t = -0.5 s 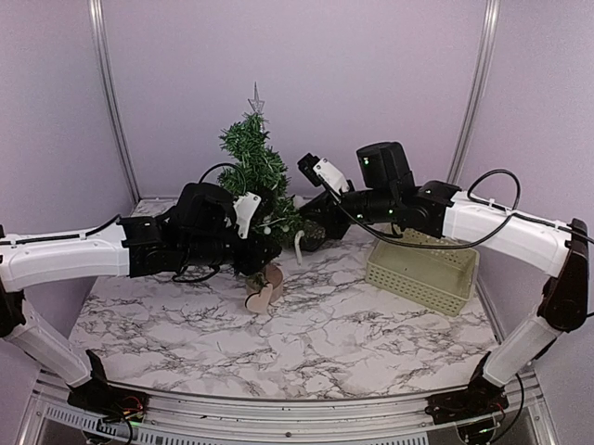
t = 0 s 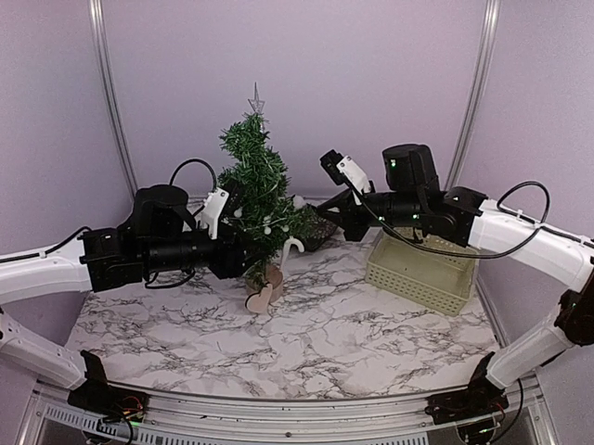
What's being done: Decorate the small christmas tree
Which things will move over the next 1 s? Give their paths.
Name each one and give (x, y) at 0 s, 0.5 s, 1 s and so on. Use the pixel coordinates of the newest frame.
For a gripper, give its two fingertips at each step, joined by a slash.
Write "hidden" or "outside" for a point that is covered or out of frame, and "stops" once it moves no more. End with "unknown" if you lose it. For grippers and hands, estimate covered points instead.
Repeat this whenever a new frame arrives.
robot's left gripper: (252, 238)/(268, 249) (190, 207)/(212, 208) (149, 217)/(176, 203)
robot's right gripper: (319, 211)/(319, 211) (367, 196)/(375, 193) (395, 217)/(418, 221)

